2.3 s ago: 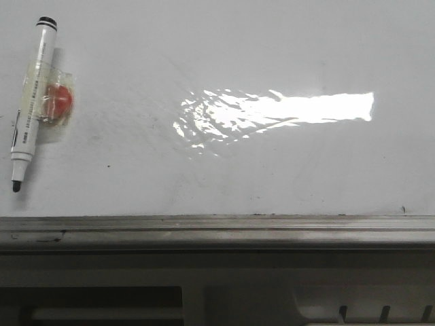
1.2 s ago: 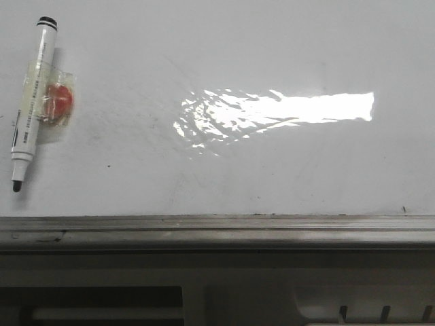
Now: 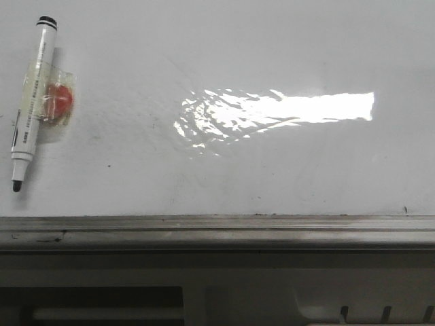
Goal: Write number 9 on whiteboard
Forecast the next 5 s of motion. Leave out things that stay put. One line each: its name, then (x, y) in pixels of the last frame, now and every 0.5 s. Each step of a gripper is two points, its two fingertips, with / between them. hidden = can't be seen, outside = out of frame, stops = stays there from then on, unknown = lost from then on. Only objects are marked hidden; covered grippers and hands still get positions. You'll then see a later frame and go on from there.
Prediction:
white marker with taped red magnet: (37, 102) (37, 102) (37, 102) (49, 83) (114, 41) (133, 69) (136, 64) (263, 29) (364, 0) (335, 0) (312, 7)
left gripper: outside outside (48, 137)/(20, 147) (58, 124)/(35, 130) (118, 115)/(92, 122) (122, 165)/(97, 166) (125, 163)/(98, 165) outside outside outside outside

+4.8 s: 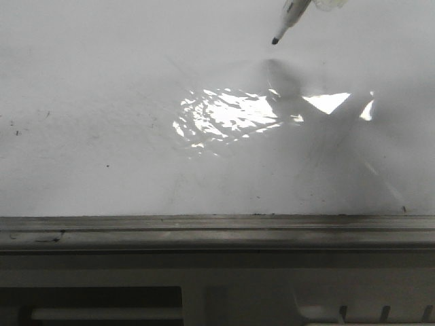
white marker with taped red magnet: (317, 0) (306, 19) (295, 18) (293, 46) (282, 100) (238, 62) (194, 25) (187, 36) (171, 84) (152, 130) (150, 123)
left gripper: outside outside outside outside outside outside (217, 81)/(178, 88) (208, 114)/(172, 118) (189, 175)/(151, 169) (167, 220)/(133, 207) (167, 194)/(134, 187)
right gripper: outside outside (283, 0)/(309, 0) outside (269, 97)/(299, 94) outside outside (138, 0)/(180, 0) (127, 14)/(172, 3) outside outside

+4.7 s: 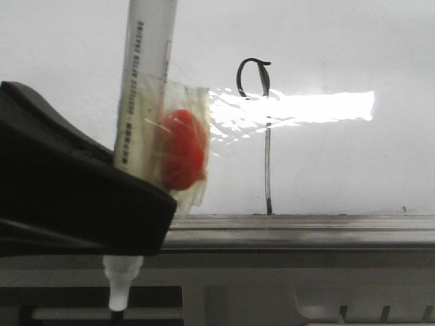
white marker with taped red magnet: (148, 139) (152, 113) (156, 87) (152, 79) (155, 90) (156, 94) stops
left gripper: (164, 226)/(129, 213) (168, 174)/(137, 171) (172, 122)/(146, 128) (169, 108)/(144, 117) (178, 83)/(119, 102) outside outside outside outside outside outside

